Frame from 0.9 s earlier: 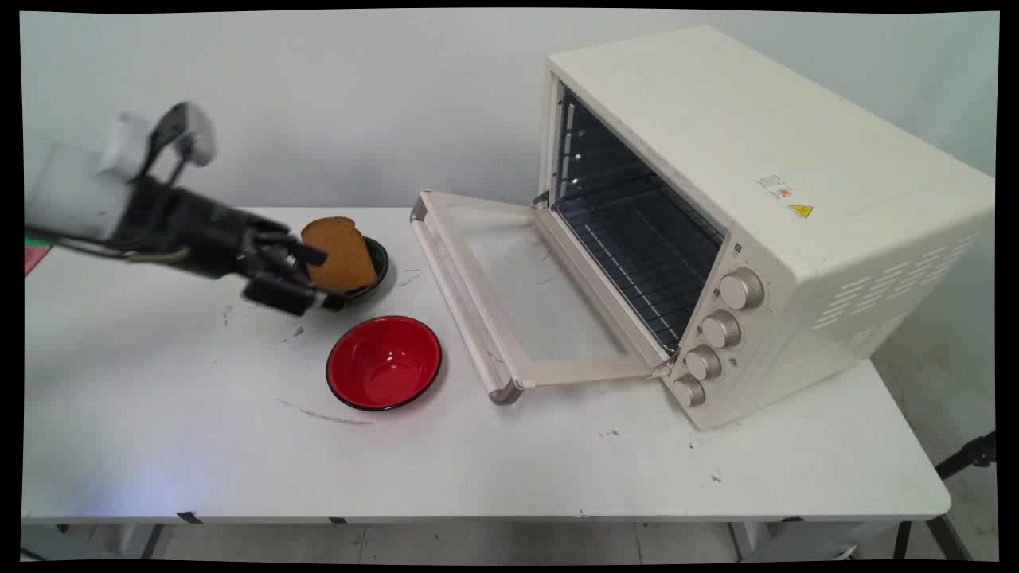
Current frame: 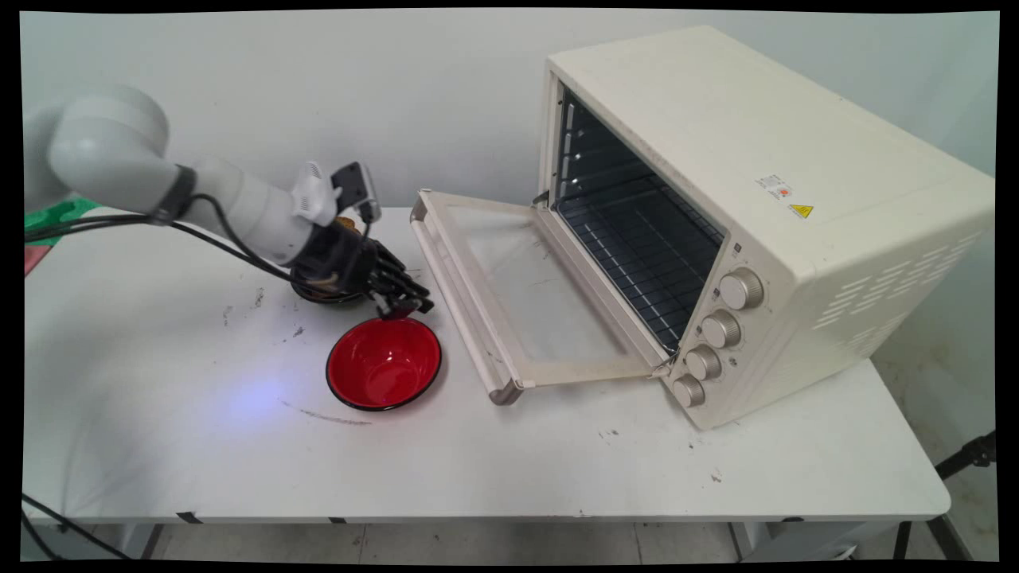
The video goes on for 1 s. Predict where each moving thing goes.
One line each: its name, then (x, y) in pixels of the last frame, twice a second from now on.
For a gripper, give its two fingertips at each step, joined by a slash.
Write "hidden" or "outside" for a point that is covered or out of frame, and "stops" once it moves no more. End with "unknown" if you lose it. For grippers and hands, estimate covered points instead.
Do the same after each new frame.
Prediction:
oven door with glass window: (527, 291) (533, 286) (556, 248)
black robot gripper: (427, 293)/(431, 306) (456, 285)/(457, 296) (482, 210)/(484, 220)

